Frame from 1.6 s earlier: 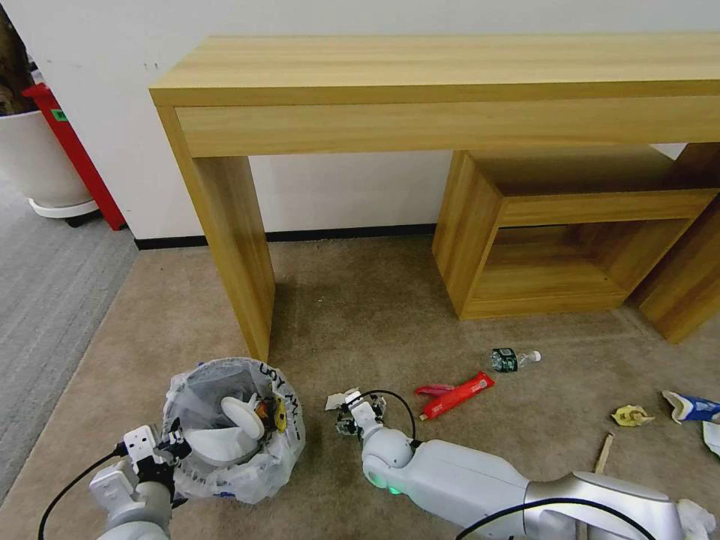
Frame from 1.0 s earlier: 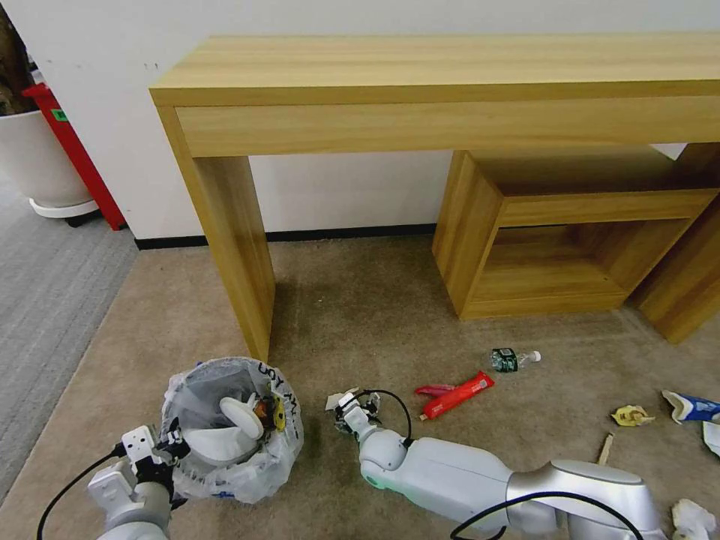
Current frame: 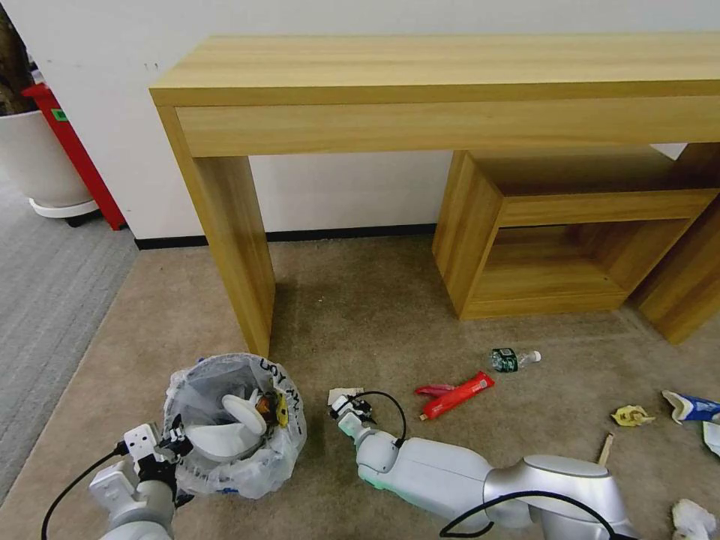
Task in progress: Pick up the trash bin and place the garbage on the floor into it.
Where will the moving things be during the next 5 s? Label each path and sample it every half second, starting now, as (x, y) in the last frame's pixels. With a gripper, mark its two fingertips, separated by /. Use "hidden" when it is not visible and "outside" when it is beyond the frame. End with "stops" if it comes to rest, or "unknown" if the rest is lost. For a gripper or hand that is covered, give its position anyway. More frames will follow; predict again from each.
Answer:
white paper scrap: (345, 397) (328, 367) (310, 337) (284, 351) (251, 412) (235, 409) (241, 429) (246, 443) stops
robot's right gripper: (348, 397)/(343, 403) (339, 376)/(335, 379) (342, 290)/(339, 292) (286, 362)/(286, 362) (262, 415)/(262, 415) (239, 413)/(239, 414) (255, 384)/(248, 415) (324, 301)/(291, 333) (403, 272)/(362, 282) (473, 323)/(433, 314) (505, 382)/(465, 368)

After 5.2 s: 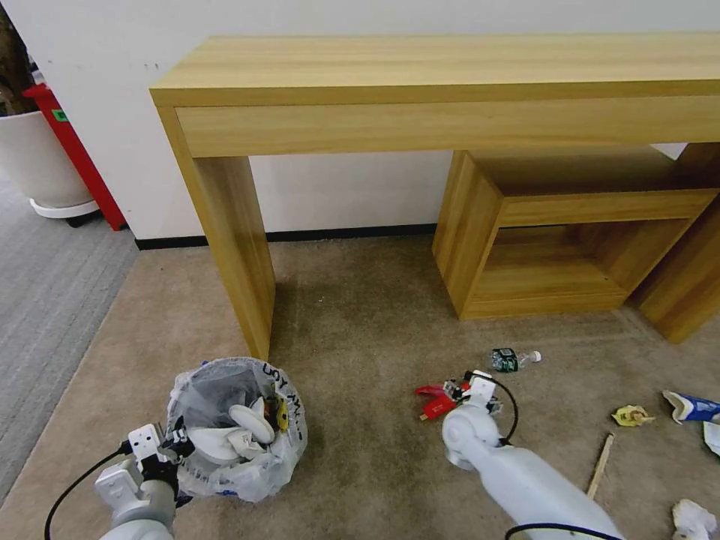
red snack wrapper: (453, 396) (453, 396) (453, 396) (449, 382) (424, 342) (350, 282) (264, 314) (234, 351) (216, 389) (207, 405) (225, 403)
robot's right gripper: (499, 393)/(460, 378) (469, 407)/(438, 391) (460, 405)/(438, 395) (451, 407)/(446, 405) (434, 354)/(432, 354) (349, 296)/(347, 297) (276, 341)/(275, 342) (257, 372)/(256, 374) (236, 400)/(235, 402) (235, 393)/(226, 411) (259, 366)/(233, 410)

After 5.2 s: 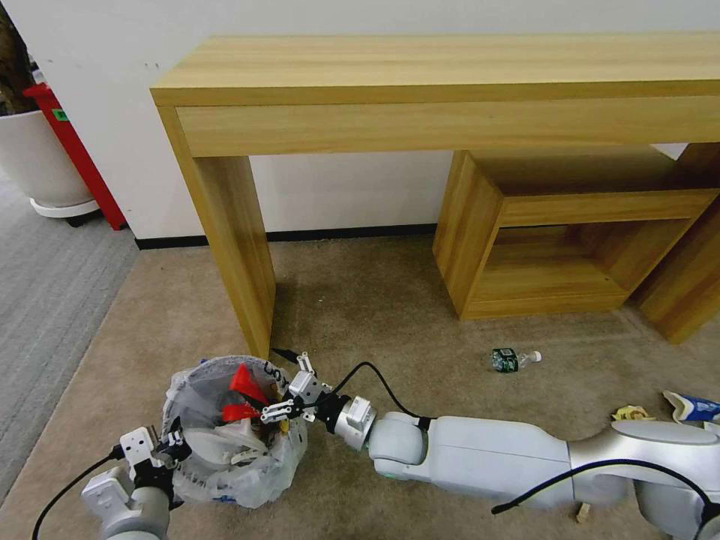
wooden stick: (595, 478) (595, 478) (595, 478) (587, 470) (576, 460) (550, 443) (529, 429) (504, 415) (484, 405) (466, 396) (454, 391)
robot's right gripper: (274, 352)/(242, 397) (271, 328)/(231, 365) (382, 257)/(339, 264) (503, 270)/(456, 270) (566, 293)/(515, 287) (569, 296)/(517, 288) (566, 297)/(515, 289) (564, 297)/(513, 288) stops

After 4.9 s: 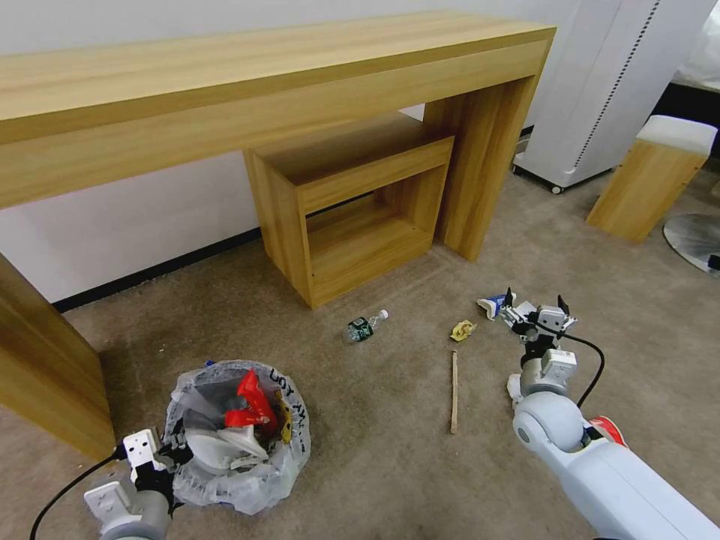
wooden stick: (454, 391) (448, 389) (440, 387) (439, 393) (444, 418) (447, 432) stops
robot's left gripper: (182, 423)/(182, 423) (181, 423)/(182, 423) (174, 421)/(174, 421) (168, 426)/(169, 426) (168, 426)/(168, 426) (168, 427)/(168, 427) (172, 426)/(172, 426) stops
robot's right gripper: (560, 298)/(510, 289) (559, 298)/(510, 291) (557, 300)/(508, 292) (551, 299)/(506, 293) (545, 299)/(499, 293) (530, 314)/(484, 307) (505, 399)/(462, 391) (497, 424)/(454, 420) (496, 425)/(455, 423) (473, 422)/(439, 425) (465, 423)/(436, 426)

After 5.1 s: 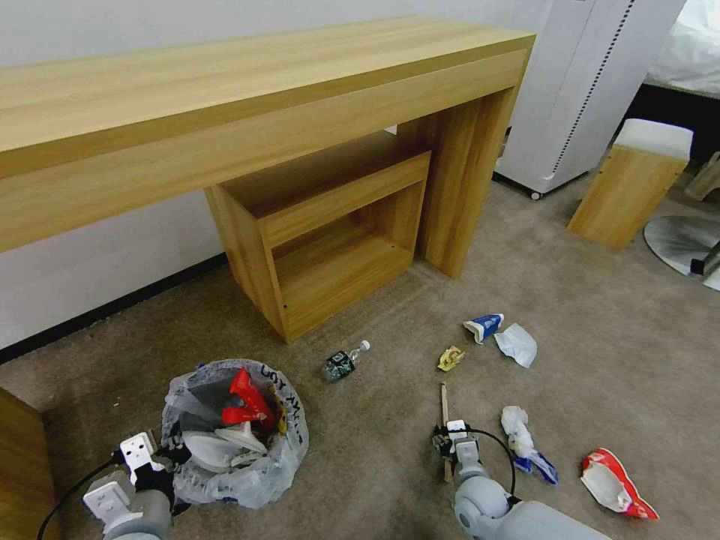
wooden stick: (447, 432) (447, 432) (437, 402) (409, 336) (318, 322) (264, 336) (257, 365) (226, 364) (207, 375) (222, 387) (231, 392)
robot's left gripper: (178, 426)/(178, 426) (182, 426)/(182, 425) (182, 424)/(182, 424) (183, 424)/(183, 424) (187, 424)/(188, 424) (186, 419)/(186, 419) (185, 420)/(185, 420) (186, 419)/(186, 419) stops
robot's right gripper: (463, 424)/(437, 428) (453, 425)/(438, 428) (448, 424)/(445, 424) (410, 339)/(408, 339) (305, 279)/(305, 279) (266, 350)/(265, 351) (257, 371)/(257, 371) (216, 362)/(216, 363) (209, 381)/(209, 381) (224, 391)/(223, 392) (252, 376)/(245, 392)

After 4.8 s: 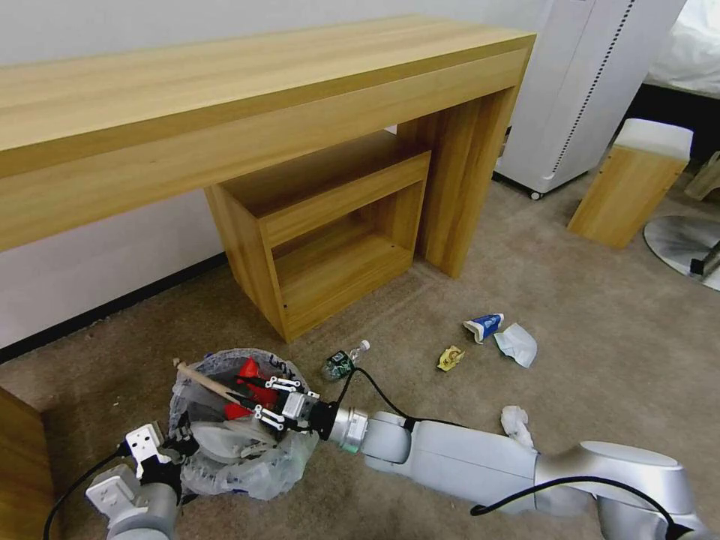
trash bin with plastic liner: (243, 424) (242, 422) (236, 428) (235, 431) (234, 434) (233, 438) (233, 436) (233, 436) (231, 437) stops
white paper scrap: (252, 431) (251, 429) (245, 434) (244, 437) (242, 440) (241, 443) (241, 442) (241, 441) (239, 443) stops
red snack wrapper: (254, 391) (253, 390) (249, 395) (248, 397) (247, 400) (246, 403) (246, 402) (245, 401) (244, 402) stops
robot's left gripper: (187, 416)/(187, 416) (184, 415)/(184, 415) (179, 418)/(179, 418) (176, 421)/(176, 421) (174, 424)/(174, 424) (174, 425)/(175, 424) (174, 424)/(174, 423) (173, 424)/(173, 423) (172, 425)/(172, 425) (170, 428)/(170, 428) (171, 435)/(171, 434)
robot's right gripper: (239, 379)/(231, 396) (275, 349)/(267, 363) (377, 265)/(346, 277) (473, 264)/(427, 270) (551, 286)/(499, 286) (577, 295)/(521, 293) (578, 298)/(522, 296) (569, 296)/(514, 296) (556, 294)/(503, 294) (510, 310)/(463, 311) (436, 348)/(398, 337)

